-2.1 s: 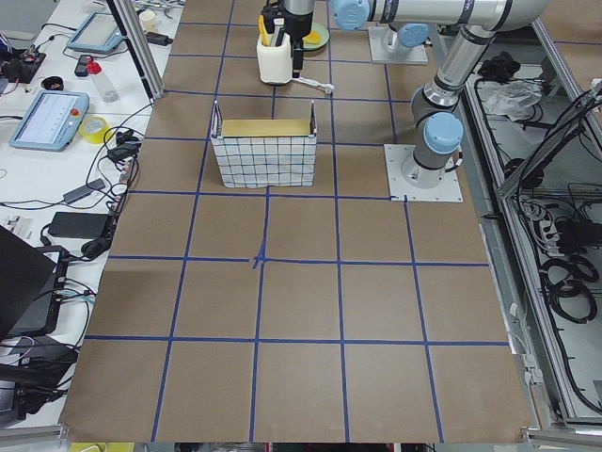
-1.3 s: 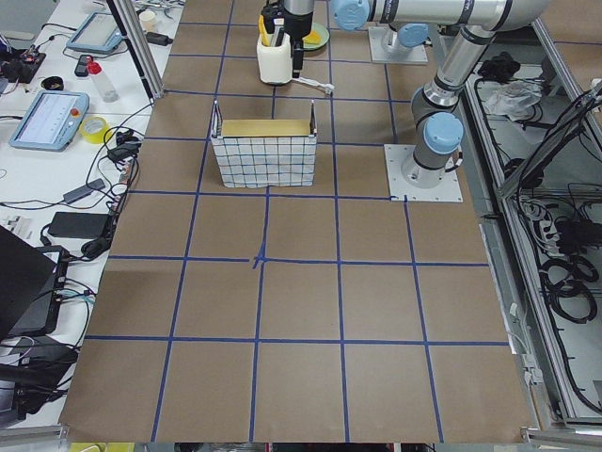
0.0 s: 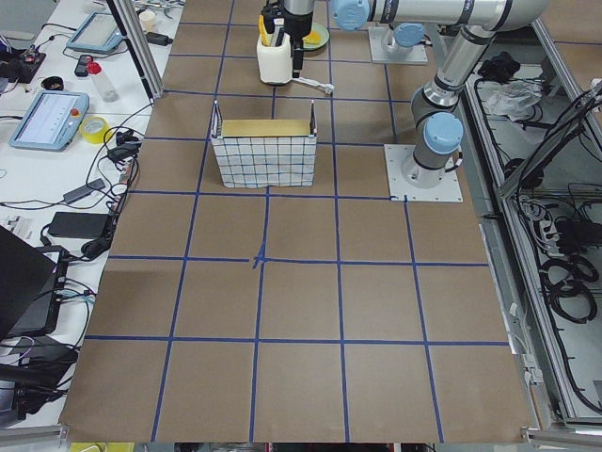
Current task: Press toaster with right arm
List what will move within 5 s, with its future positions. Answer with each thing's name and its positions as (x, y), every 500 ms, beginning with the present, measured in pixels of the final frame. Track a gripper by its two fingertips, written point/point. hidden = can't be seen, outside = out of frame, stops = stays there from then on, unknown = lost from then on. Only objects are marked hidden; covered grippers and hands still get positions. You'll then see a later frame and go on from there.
robot's right gripper: outside outside outside outside outside outside (274, 5)/(274, 5) (280, 11)/(280, 11) (281, 14)/(281, 14) stops

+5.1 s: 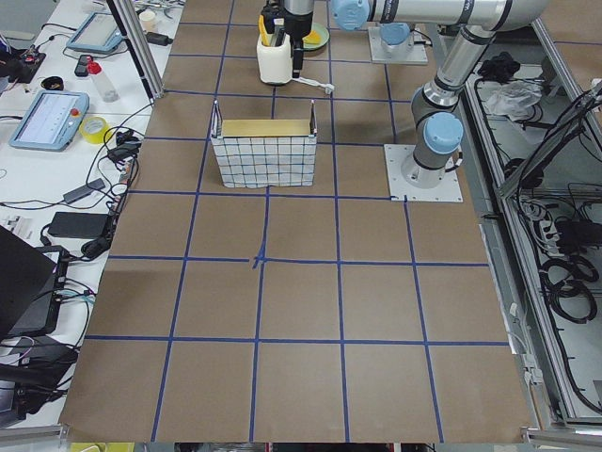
yellow bread slice: (265, 33) (266, 36) (267, 40) (267, 43) (268, 45) (268, 42) (267, 38) stops
robot's right gripper: (279, 18)/(279, 18) (279, 19)/(279, 19) (278, 22)/(278, 22) (278, 24)/(278, 24) (278, 26)/(278, 27) (277, 28)/(277, 28) (276, 24)/(276, 24) (275, 8)/(275, 8) outside outside outside

